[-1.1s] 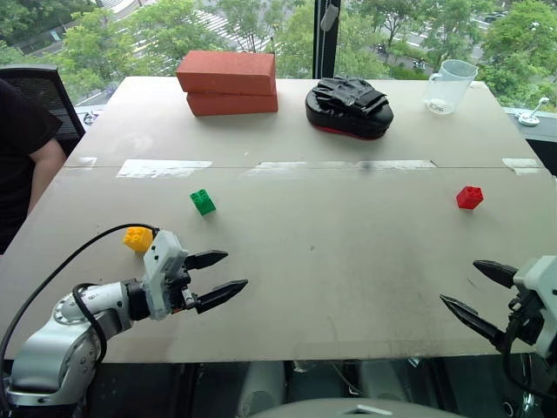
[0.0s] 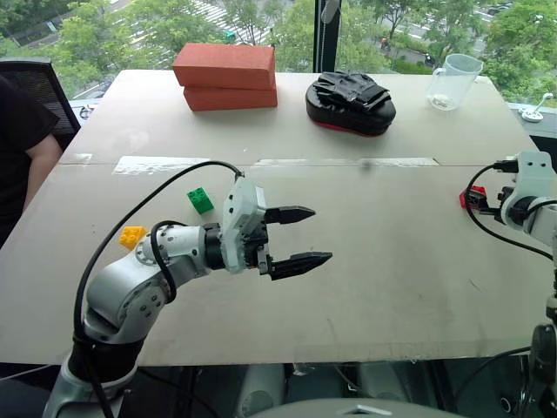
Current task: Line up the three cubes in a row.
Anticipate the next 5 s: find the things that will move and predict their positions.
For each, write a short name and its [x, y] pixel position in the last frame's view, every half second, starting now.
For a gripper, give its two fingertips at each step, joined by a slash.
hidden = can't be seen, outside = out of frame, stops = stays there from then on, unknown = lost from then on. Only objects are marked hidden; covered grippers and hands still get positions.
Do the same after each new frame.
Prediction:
red toy cube: [471, 198] [429, 204] [379, 212] [353, 218] [348, 221] [349, 225] stops
green toy cube: [199, 201] [199, 201] [199, 201] [199, 201] [199, 201] [199, 201] [199, 201] [199, 201] [202, 199] [261, 211] [300, 222]
left gripper: [315, 212]/[332, 254] [300, 219]/[316, 258] [281, 228]/[297, 265] [271, 236]/[286, 272] [264, 242]/[280, 279] [257, 238]/[274, 273] [227, 206]/[257, 224] [181, 189]/[223, 189] [191, 194]/[219, 194] [258, 206]/[267, 216] [301, 213]/[303, 231]
right gripper: [480, 189]/[465, 196] [431, 193]/[420, 204] [376, 201]/[369, 219] [347, 207]/[342, 228] [341, 210]/[339, 231] [340, 210]/[338, 235] [346, 196]/[342, 242] [382, 200]/[363, 253] [388, 198]/[368, 250] [410, 217]/[385, 265] [433, 236]/[404, 281]

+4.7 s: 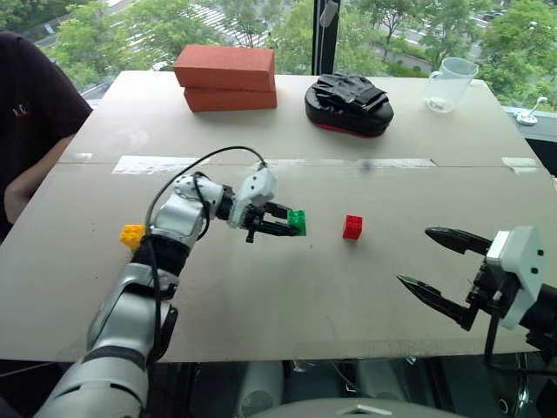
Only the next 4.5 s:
yellow toy cube: [134, 239] [134, 239] [134, 239] [134, 239] [135, 237] [138, 233] [206, 223] [271, 216] [258, 218] [254, 222]
left gripper: [298, 213]/[300, 232] [303, 213]/[305, 231] [301, 203]/[303, 230] [212, 194]/[234, 211] [147, 206]/[178, 212] [133, 228]/[158, 233] [206, 216]/[220, 228] [276, 208]/[280, 227] [263, 209]/[267, 229] [259, 213]/[264, 233]
right gripper: [425, 231]/[397, 276] [438, 239]/[408, 285] [439, 235]/[410, 283] [397, 223]/[384, 280] [372, 222]/[369, 283] [372, 229]/[371, 289] [391, 233]/[382, 291] [409, 238]/[391, 294] stops

